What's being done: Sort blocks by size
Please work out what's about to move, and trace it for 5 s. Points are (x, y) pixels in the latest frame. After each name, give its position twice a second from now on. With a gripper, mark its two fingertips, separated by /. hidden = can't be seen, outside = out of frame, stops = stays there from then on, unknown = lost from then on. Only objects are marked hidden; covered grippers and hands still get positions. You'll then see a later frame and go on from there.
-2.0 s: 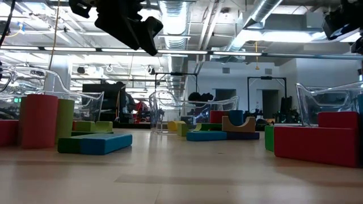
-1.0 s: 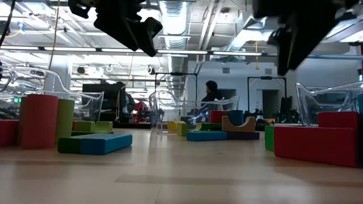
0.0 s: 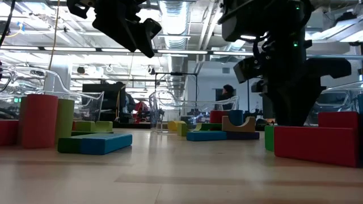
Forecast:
blue arch block: hidden hidden (287, 133) (271, 105) (243, 55) (222, 16) (214, 10) (206, 16) (205, 18) (202, 22) (189, 36)
robot's left gripper: (149, 56)/(134, 52) (147, 58)/(132, 53) (147, 59)/(131, 55) (151, 57)/(136, 54) (168, 22)/(154, 21) outside/(175, 2) outside/(190, 1) (201, 2)/(186, 13) (203, 2)/(190, 13) (201, 4)/(191, 12) (193, 16)/(182, 23)
robot's right gripper: (297, 133)/(285, 131) (291, 132)/(283, 131) (293, 139)/(286, 138) (279, 123)/(275, 123) (236, 49)/(233, 53) (217, 21)/(214, 26) (210, 11)/(208, 17) (199, 18)/(196, 24) (196, 19)/(194, 25) (196, 20)/(193, 26) (212, 22)/(205, 36)

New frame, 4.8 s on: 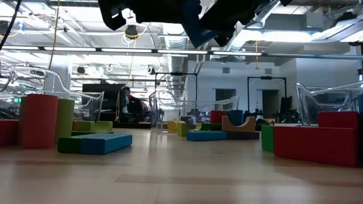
blue arch block: (199, 26) (173, 49) (137, 47) (105, 42) (83, 57) (75, 84) (71, 105) (72, 112) (75, 113) hidden hidden
robot's left gripper: (197, 12)/(187, 20) (173, 41)/(163, 47) (143, 15)/(135, 17) (107, 24)/(100, 25) (86, 50)/(81, 51) (80, 78)/(76, 80) (76, 98)/(72, 99) (80, 100)/(76, 101) (85, 99)/(81, 100) (86, 96)/(82, 98) (97, 75)/(93, 74)
robot's right gripper: (203, 21)/(198, 32) (229, 28)/(221, 43) (248, 31)/(240, 44) (257, 36)/(247, 49) (256, 37)/(247, 49) (258, 36)/(248, 48) (258, 36)/(248, 48) (257, 36)/(247, 48) (257, 36)/(247, 48) (257, 36)/(247, 48) (253, 34)/(244, 46)

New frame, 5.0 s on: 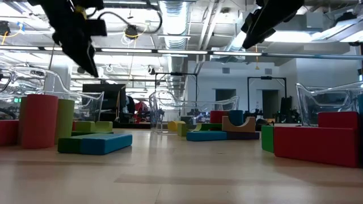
flat dark green block: (86, 135) (86, 135) (86, 135) (86, 135) (86, 135) (86, 135) (86, 135) (86, 135) (94, 131) (112, 119) hidden
olive green cylinder: (62, 121) (62, 121) (62, 121) (62, 121) (62, 121) (62, 121) (53, 121) (47, 121) hidden hidden hidden
tan wooden cylinder: (32, 121) (32, 121) (32, 121) (32, 121) (32, 121) (32, 121) (22, 121) (11, 120) (3, 120) stops
lime green arch block: (94, 127) (94, 127) (94, 127) (94, 127) (94, 127) (94, 127) (94, 127) (95, 127) (99, 128) (106, 128) (108, 128)
robot's left gripper: (97, 75)/(93, 74) (106, 57)/(96, 51) (108, 53)/(90, 45) (112, 80)/(93, 75) (117, 91)/(99, 87) (123, 108)/(104, 107) (115, 127)/(92, 128) (111, 135)/(93, 137) (118, 135)/(108, 137) (127, 125)/(121, 126) (157, 87)/(152, 87)
robot's right gripper: (253, 34)/(244, 46) (253, 34)/(243, 46) (253, 34)/(243, 46) (253, 33)/(243, 45) (255, 35)/(245, 47) (270, 36)/(258, 49) (274, 35)/(261, 48) (270, 36)/(258, 48) (270, 36)/(258, 48) (273, 35)/(260, 47) (269, 44)/(259, 52)

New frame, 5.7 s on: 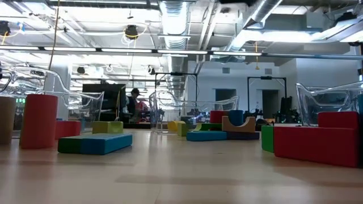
flat dark green block: hidden hidden hidden hidden hidden hidden hidden hidden hidden (331, 19) (358, 45)
robot's left gripper: outside outside outside outside outside outside outside outside (165, 5)/outside (160, 28)/(144, 19) (154, 33)/(138, 23)
robot's right gripper: outside/(216, 0) outside outside outside outside outside outside (200, 2)/(200, 5) (271, 23)/(268, 29) (352, 37)/(343, 46) outside

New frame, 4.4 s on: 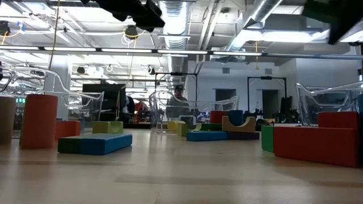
flat dark green block: (324, 12) (358, 45) hidden hidden hidden hidden hidden hidden hidden hidden hidden
robot's left gripper: (161, 26)/(146, 17) (155, 32)/(139, 23) (152, 34)/(136, 24) (150, 33)/(133, 22) (150, 34)/(132, 23) (150, 35)/(133, 24) (149, 38)/(132, 27) (114, 41)/(88, 25) (70, 82)/(38, 73) (55, 98)/(16, 93) (59, 116)/(22, 118)
robot's right gripper: (339, 35)/(331, 43) outside outside outside outside outside outside outside/(361, 54) (324, 30)/(310, 45) (306, 36)/(295, 49) (306, 36)/(295, 48)

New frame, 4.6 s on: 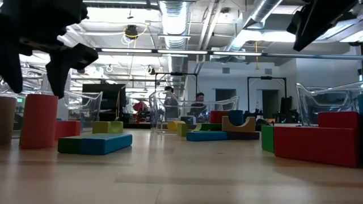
olive green cylinder: hidden hidden hidden (54, 116) (67, 104) (115, 55) (149, 5) hidden hidden hidden hidden
robot's left gripper: (58, 97)/(20, 93) (59, 120)/(25, 122) (55, 120)/(31, 122) (58, 119)/(36, 120) (78, 99)/(61, 101) (124, 48)/(115, 50) outside outside outside outside outside
robot's right gripper: (306, 36)/(295, 49) (306, 36)/(295, 48) (306, 36)/(295, 48) (305, 35)/(295, 48) (294, 34)/(285, 46) (266, 18)/(258, 28) outside outside outside stops

